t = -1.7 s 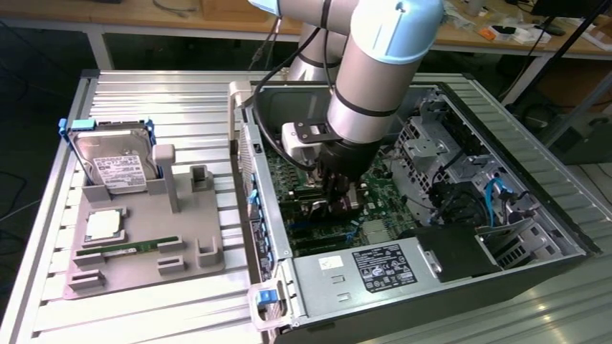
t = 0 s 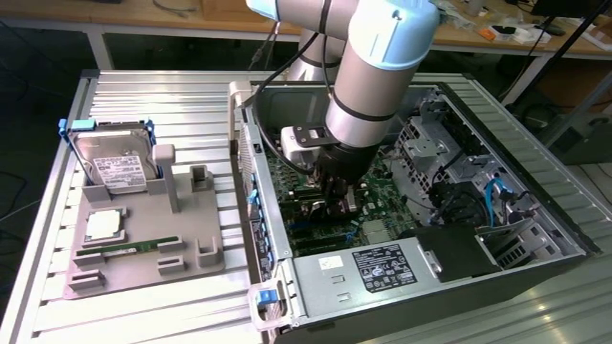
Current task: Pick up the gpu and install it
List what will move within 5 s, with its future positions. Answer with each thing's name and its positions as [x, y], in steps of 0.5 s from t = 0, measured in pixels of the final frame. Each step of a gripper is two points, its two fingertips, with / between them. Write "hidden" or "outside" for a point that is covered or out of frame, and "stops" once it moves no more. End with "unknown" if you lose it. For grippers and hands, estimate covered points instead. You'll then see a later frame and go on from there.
gripper: [323, 205]/[326, 214] [323, 205]/[326, 214] [323, 205]/[326, 214] [322, 202]/[328, 217] [322, 201]/[328, 217] [324, 198]/[329, 213] [324, 195]/[330, 211] [325, 192]/[331, 208] [326, 188]/[332, 204] [327, 186]/[333, 202] [329, 191]/[330, 196]

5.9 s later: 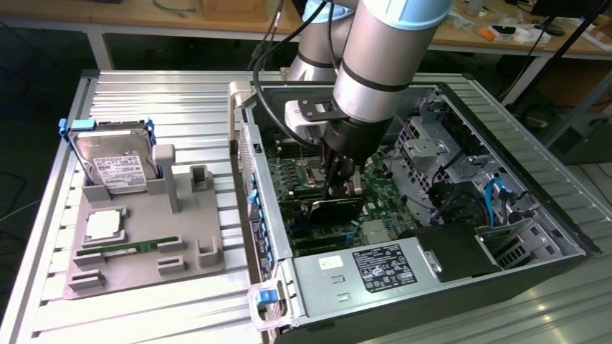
gripper: [330, 193]/[330, 194] [326, 194]/[326, 194] [313, 196]/[313, 196] [308, 196]/[308, 197] [307, 199]/[307, 199] [307, 200]/[307, 201] [307, 200]/[307, 200] [309, 192]/[309, 193] [303, 192]/[303, 193] [298, 195]/[298, 195] [295, 197]/[295, 197]

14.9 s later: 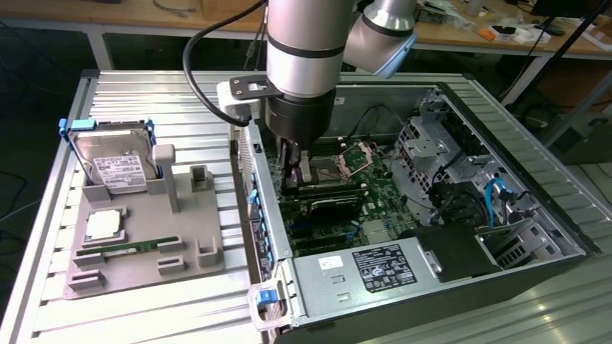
gripper: [290, 189]/[290, 189] [289, 186]/[289, 187] [290, 182]/[290, 183] [288, 183]/[288, 183] [285, 185]/[285, 185] [283, 184]/[283, 185] [281, 180]/[282, 181] [275, 180]/[275, 180] stops

